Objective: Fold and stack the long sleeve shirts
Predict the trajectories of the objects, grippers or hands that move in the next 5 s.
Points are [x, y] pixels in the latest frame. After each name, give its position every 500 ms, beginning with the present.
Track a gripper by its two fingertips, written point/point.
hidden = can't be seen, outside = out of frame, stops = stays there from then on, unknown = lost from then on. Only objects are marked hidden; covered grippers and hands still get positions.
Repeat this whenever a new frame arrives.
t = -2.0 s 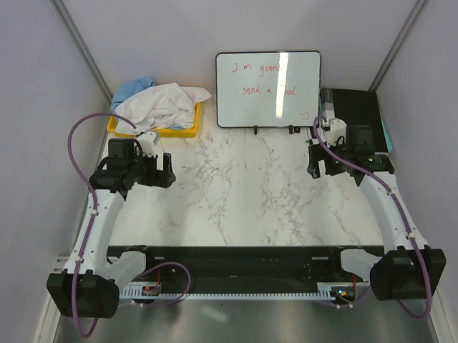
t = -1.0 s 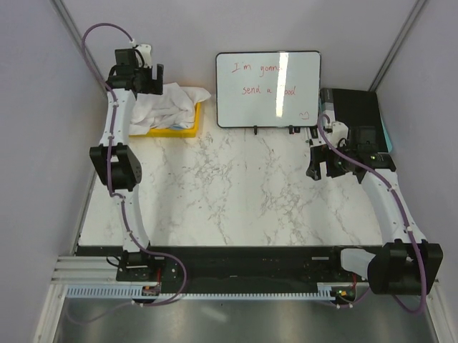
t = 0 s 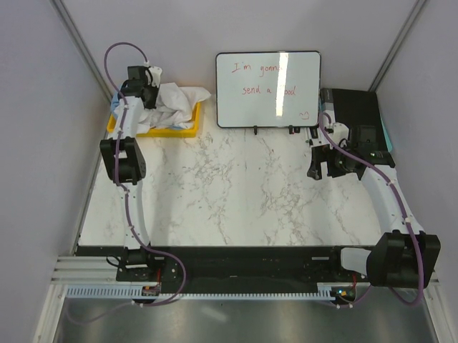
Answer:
white long sleeve shirt: [162, 106] [136, 63] [157, 99] [202, 87] [250, 123] [270, 154] [223, 129] [237, 178] [243, 190] [245, 194] [247, 197]
robot's left gripper: [152, 104]/[152, 104] [108, 20]/[108, 20] [144, 6]/[144, 6] outside [261, 34]/[261, 34] [245, 32]/[245, 32] [217, 47]/[217, 47] [237, 124]/[237, 124] [188, 156]/[205, 167] [164, 174]/[178, 173] [163, 171]/[177, 169]
robot's right gripper: [308, 173]/[329, 169] [307, 173]/[328, 168] [309, 172]/[329, 167] [311, 171]/[331, 167] [306, 170]/[325, 166] [306, 168]/[325, 164] [310, 163]/[328, 160] [310, 163]/[329, 160] [310, 167]/[328, 163] [245, 160]/[258, 144] [225, 180]/[230, 171]

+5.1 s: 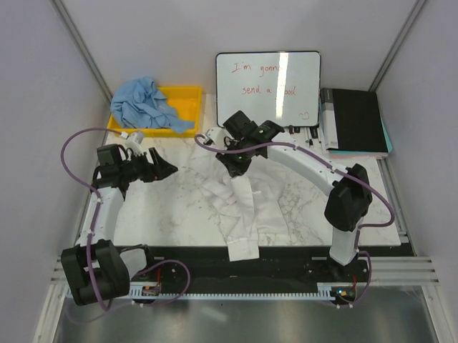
white long sleeve shirt: [247, 197] [259, 186] [276, 187] [279, 182] [271, 164] [271, 168] [275, 185] [278, 200] [259, 197] [261, 204] [257, 205]
robot's left gripper: [166, 170]/[177, 169] [206, 170]/[216, 179] [220, 177]/[228, 191] [237, 192]/[239, 195] [209, 135]/[209, 135] [250, 212]/[246, 230] [238, 150]/[246, 165] [238, 148]/[243, 162] [204, 159]/[204, 159] [196, 231]/[192, 248] [226, 156]/[233, 170]
robot's right gripper: [232, 174]/[233, 172] [291, 143]/[291, 143] [313, 146]/[313, 146] [316, 144]/[316, 144] [289, 94]/[289, 94] [367, 173]/[367, 173] [357, 172]/[357, 172] [352, 166]/[352, 166] [329, 154]/[329, 153] [330, 165]/[330, 164] [328, 174]/[328, 174]

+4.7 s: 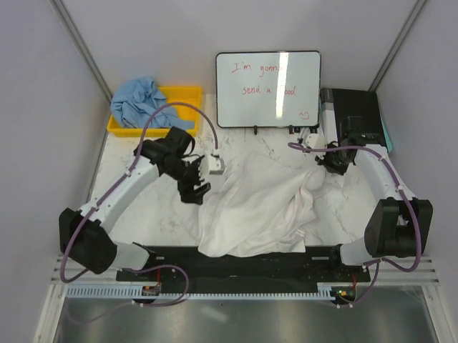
white long sleeve shirt: [258, 205] [257, 204] [253, 200] [246, 195] [245, 197] [245, 197] [245, 189] [236, 173] stops
robot's left gripper: [201, 187]/[203, 204] [246, 149]/[255, 162] [250, 160]/[250, 160] [192, 156]/[192, 156] [195, 163]/[195, 163] [195, 162]/[195, 162] [194, 149]/[194, 149] [183, 108]/[183, 108] [159, 119]/[178, 127] [181, 182]/[190, 198] [181, 198]/[186, 216]
robot's right gripper: [329, 170]/[329, 170] [328, 174]/[328, 174] [321, 160]/[322, 159] [297, 148]/[307, 134] [308, 163]/[319, 154] [306, 168]/[309, 165] [335, 116]/[335, 116] [309, 59]/[319, 52] [345, 106]/[367, 91] [295, 172]/[305, 160] [282, 201]/[287, 184]

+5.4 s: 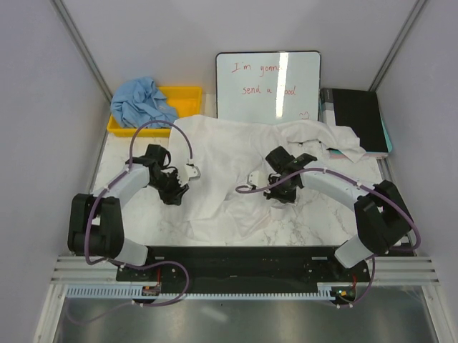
white long sleeve shirt: [238, 174] [248, 176] [250, 177] [250, 178] [249, 179] [249, 180] [249, 184] [251, 185] [253, 187] stops
robot's left gripper: [178, 198]/[180, 203] [180, 183]/[184, 201] [193, 202]/[189, 221] [181, 194]/[181, 194] [204, 182]/[198, 199] [208, 232]/[198, 246] [226, 234]/[226, 234] [245, 234]/[245, 234] [233, 229]/[233, 229] [216, 174]/[217, 189] [197, 185]/[199, 196]
robot's right gripper: [283, 202]/[283, 201] [317, 194]/[317, 194] [320, 189]/[320, 189] [326, 188]/[326, 188] [328, 190]/[328, 190] [327, 188]/[327, 188] [327, 188]/[327, 188] [332, 188]/[332, 188] [337, 194]/[337, 194] [347, 195]/[352, 177] [303, 207]/[304, 197]

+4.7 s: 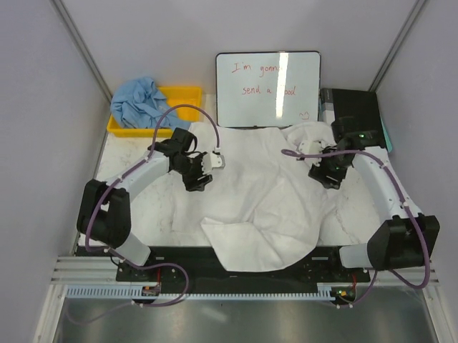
white long sleeve shirt: [254, 189] [254, 190] [256, 193] [255, 194] [252, 199] stops
robot's left gripper: [202, 177]/[204, 190] [190, 195]/[191, 205] [178, 205]/[177, 216] [193, 167]/[195, 178] [177, 180]/[180, 190] [179, 174]/[184, 187] [181, 171]/[187, 185] [181, 171]/[186, 184] [181, 172]/[187, 185] [179, 172]/[186, 183] [175, 169]/[183, 178]
robot's right gripper: [325, 187]/[329, 172] [313, 219]/[313, 210] [338, 218]/[336, 208] [307, 181]/[309, 171] [299, 201]/[301, 192] [312, 137]/[325, 119] [337, 134]/[355, 122] [341, 142]/[345, 140] [352, 86]/[352, 86] [302, 68]/[302, 68] [296, 69]/[296, 69]

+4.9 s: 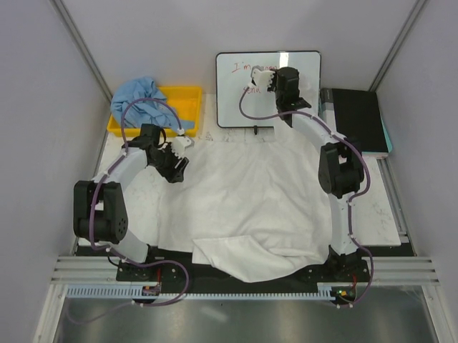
robot's left gripper: [175, 171]/[183, 180] [177, 161]/[185, 169] [178, 157]/[186, 164] [178, 159]/[187, 165] [178, 160]/[187, 167] [177, 164]/[185, 171] [177, 165]/[185, 172] [178, 165]/[186, 170] [172, 178]/[177, 182] [165, 186]/[173, 193] [173, 140]/[182, 148]
robot's right gripper: [294, 68]/[294, 68] [302, 71]/[310, 53] [348, 89]/[370, 70] [320, 108]/[327, 103] [348, 144]/[366, 132] [345, 133]/[345, 133] [275, 112]/[287, 92] [330, 124]/[348, 113] [313, 153]/[320, 151] [319, 159]/[329, 155] [315, 139]/[326, 136]

